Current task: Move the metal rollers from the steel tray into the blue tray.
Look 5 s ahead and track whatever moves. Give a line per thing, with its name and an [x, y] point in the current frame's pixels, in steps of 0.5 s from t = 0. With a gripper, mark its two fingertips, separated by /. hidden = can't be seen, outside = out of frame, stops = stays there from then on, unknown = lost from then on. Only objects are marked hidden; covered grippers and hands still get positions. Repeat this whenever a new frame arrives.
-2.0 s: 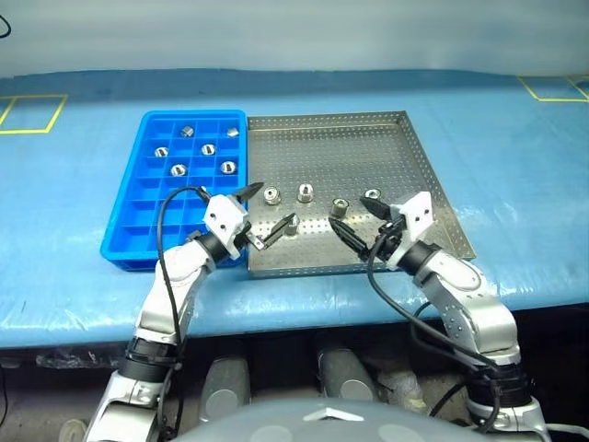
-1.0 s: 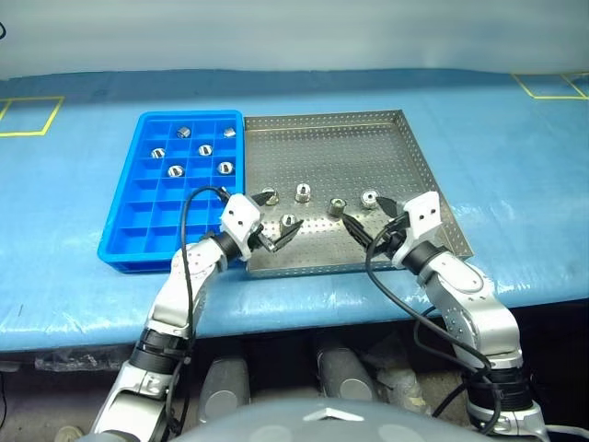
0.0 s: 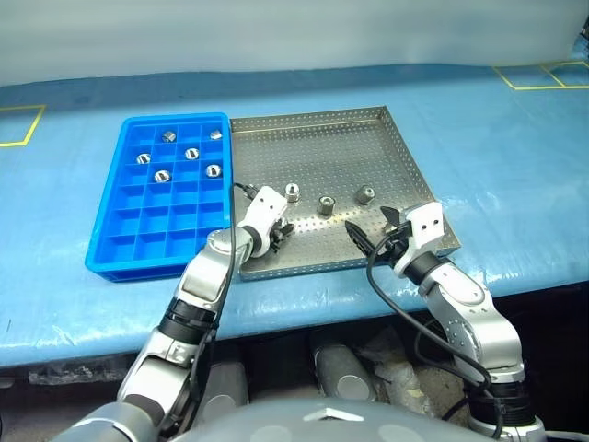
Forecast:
metal roller: [279, 227] hidden hidden hidden hidden [141, 195] [135, 197] [128, 199] [127, 199] [128, 198] hidden
metal roller: hidden hidden [265, 196] [271, 196] [268, 196] [267, 196] [262, 200] [258, 207] [252, 204] [246, 198] [247, 197]
metal roller: [292, 192] [295, 192] [298, 192] [305, 192] [302, 192] [300, 192] [295, 192] stops
metal roller: [326, 205] [329, 206] [332, 206] [338, 207] [336, 207] [333, 206] [329, 206] stops
metal roller: [394, 228] hidden hidden [409, 235] hidden hidden hidden hidden hidden hidden hidden
left gripper: [278, 217]/[294, 227] [218, 196]/[237, 201] [158, 175]/[179, 175] [136, 191]/[155, 189] [177, 183]/[202, 184] [229, 172]/[258, 179] [251, 176]/[279, 187] [252, 189]/[274, 202] [247, 191]/[265, 204] [238, 183]/[258, 198] [230, 162]/[252, 178]
right gripper: [345, 220]/[380, 206] [335, 218]/[369, 203] [324, 215]/[357, 200] [322, 215]/[355, 199] [322, 218]/[355, 201] [323, 221]/[355, 204] [322, 223]/[355, 207] stops

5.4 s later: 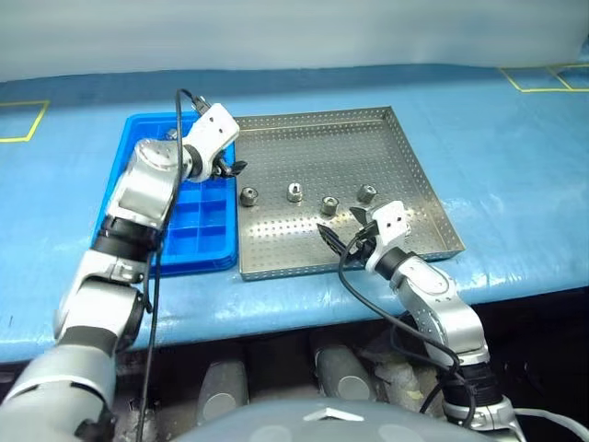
metal roller: hidden hidden hidden [109, 208] [112, 206] hidden [172, 177] [174, 179] [141, 189] [111, 205] [101, 210]
metal roller: [248, 196] [246, 197] [237, 199] [230, 200] [251, 173] hidden hidden hidden [124, 250] [104, 264] [96, 271]
metal roller: [294, 192] [292, 192] [283, 192] [277, 192] [278, 192] [313, 192] [326, 195] [328, 195] [302, 192] [280, 194] [274, 196]
metal roller: [329, 205] [326, 205] [318, 205] [312, 204] [314, 204] hidden [360, 214] [363, 215] [337, 207] [313, 203] [305, 202]
metal roller: [366, 193] [364, 192] [353, 190] [347, 188] [349, 189] [384, 199] [399, 205] [401, 206] [374, 196] [349, 188] [341, 186]
metal roller: [400, 230] [397, 228] hidden hidden hidden [414, 239] [428, 247] [431, 249] [406, 234] [382, 224] [374, 220]
left gripper: [224, 146]/[248, 163] [236, 158]/[249, 183] [234, 178]/[242, 205] [231, 187]/[234, 214] [249, 162]/[263, 178] [149, 169]/[169, 168] [144, 211]/[164, 212] [147, 195]/[185, 201] [247, 173]/[278, 185] [270, 178]/[298, 192] [271, 185]/[290, 193]
right gripper: [317, 223]/[349, 207] [315, 227]/[347, 212] [315, 229]/[348, 213] [316, 229]/[349, 214] [309, 224]/[341, 208] [283, 228]/[310, 205] [274, 233]/[300, 208] [278, 233]/[304, 211] [302, 233]/[331, 215] [309, 237]/[341, 221] [306, 238]/[338, 221]

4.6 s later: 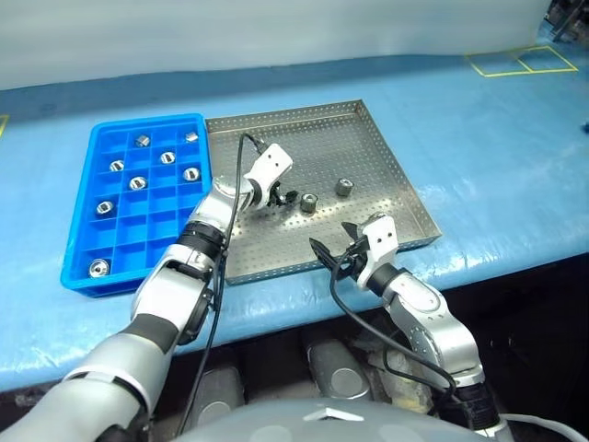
metal roller: [105, 208] [100, 211] [108, 205] [131, 193] hidden hidden [133, 195] [142, 190] [152, 186] [162, 181] [185, 173]
metal roller: [99, 268] [95, 272] [102, 266] [123, 250] [127, 246] [124, 248] [122, 250] [131, 243] [140, 238] [149, 233] [169, 222]
metal roller: [276, 195] [273, 196] [237, 146] hidden hidden hidden [161, 216] [170, 211] [178, 207] [187, 203] [207, 196]
metal roller: [308, 203] [305, 202] [311, 203] [326, 202] [329, 202] [328, 201] [327, 201] [318, 188] [304, 172] [291, 156] [245, 150]
metal roller: [344, 187] [340, 186] [346, 188] [362, 190] [364, 191] hidden hidden hidden hidden hidden [414, 209]
metal roller: [377, 222] [373, 220] [380, 222] [394, 226] [396, 226] [395, 226] [394, 225] hidden hidden hidden [440, 253]
left gripper: [271, 180]/[298, 194] [271, 186]/[288, 192] [231, 134]/[251, 134] [157, 176]/[177, 175] [166, 205]/[189, 205] [206, 190]/[234, 198] [246, 174]/[278, 192] [238, 189]/[270, 205] [228, 198]/[262, 212] [218, 206]/[254, 218] [202, 212]/[240, 221]
right gripper: [309, 238]/[341, 222] [306, 238]/[338, 221] [303, 237]/[334, 220] [295, 240]/[324, 220] [294, 237]/[322, 219] [303, 218]/[332, 205] [312, 199]/[342, 191] [297, 191]/[325, 180] [285, 174]/[310, 164] [273, 157]/[295, 147] [236, 156]/[251, 142]

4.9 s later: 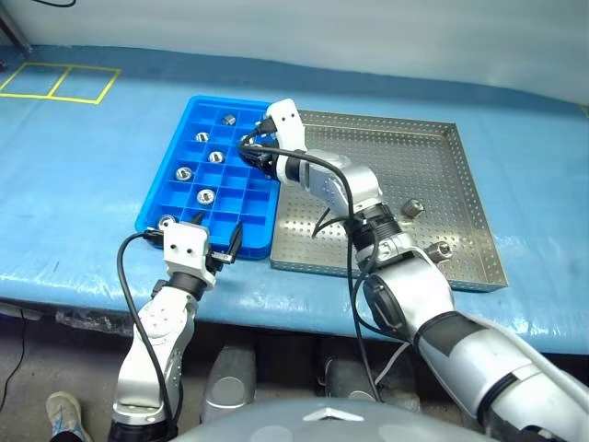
metal roller: [184, 174] [190, 171] [200, 168] [201, 168] [162, 183] [149, 188] [150, 187] [164, 181] [203, 169] [223, 163] [228, 162]
metal roller: [168, 223] [173, 220] [181, 216] [182, 216] [148, 235] [137, 241] [138, 240] [150, 232] [184, 215] [202, 208] [207, 207]
metal roller: [205, 197] [212, 194] [220, 192] [221, 192] [186, 204] [175, 208] [176, 208] [188, 203] [223, 192] [241, 187] [246, 187]
metal roller: [248, 144] [237, 173] [246, 173] [247, 179] [211, 187] [200, 190] [200, 190] [213, 185] hidden hidden [272, 175]
metal roller: [412, 208] [419, 211] [428, 215] [431, 216] [392, 199] [378, 194] [378, 197] [298, 159] [240, 191] [241, 206] [256, 216]
metal roller: [439, 252] [445, 256] [453, 262] [456, 263] [419, 240] [407, 233] hidden [424, 241] [455, 263] [473, 277] [477, 280]
left gripper: [203, 212]/[241, 221] [198, 214]/[237, 221] [192, 216]/[233, 222] [228, 189]/[267, 202] [260, 185]/[295, 202] [270, 190]/[303, 206] [266, 190]/[298, 206] [206, 196]/[244, 201] [170, 214]/[212, 215] [170, 213]/[211, 213] [176, 206]/[218, 208]
right gripper: [238, 150]/[253, 135] [226, 180]/[240, 167] [236, 180]/[249, 166] [293, 144]/[315, 130] [356, 173]/[379, 162] [375, 180]/[397, 177] [366, 193]/[387, 187] [281, 159]/[305, 150] [228, 195]/[246, 182] [229, 212]/[246, 197] [244, 218]/[255, 197]

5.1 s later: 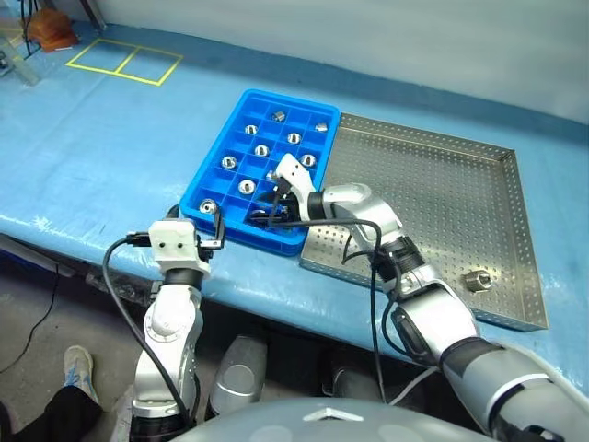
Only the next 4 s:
metal roller: [229, 162] [179, 177] [152, 186] [150, 187] [165, 181] [203, 168] [203, 168] [178, 177] [122, 202]
metal roller: [208, 207] [165, 227] [143, 239] [141, 240] [154, 232] [188, 215] [188, 216] [165, 228] [117, 256]
metal roller: [247, 187] [201, 199] [178, 207] [176, 208] [189, 203] [223, 191] [227, 191] hidden [151, 220]
metal roller: [272, 175] [226, 183] [202, 189] [201, 189] [214, 185] [249, 179] [250, 178] [226, 183] [176, 198]
metal roller: [259, 218] [219, 228] [199, 236] [198, 238] [210, 233] [240, 223] [244, 224] hidden [178, 248]
metal roller: [478, 281] hidden hidden hidden [306, 163] [274, 177] [276, 190] [250, 209] [205, 219]
left gripper: [178, 204]/[219, 207] [247, 184]/[283, 200] [268, 186]/[301, 204] [260, 190]/[293, 207] [232, 196]/[268, 207] [205, 213]/[245, 220] [213, 204]/[253, 213] [236, 178]/[273, 197] [254, 168]/[292, 190]
right gripper: [247, 219]/[257, 197] [334, 213]/[353, 201] [349, 205]/[373, 195] [325, 192]/[349, 181] [285, 166]/[309, 153] [260, 183]/[277, 169] [272, 189]/[291, 175] [306, 187]/[331, 172] [341, 205]/[378, 192]

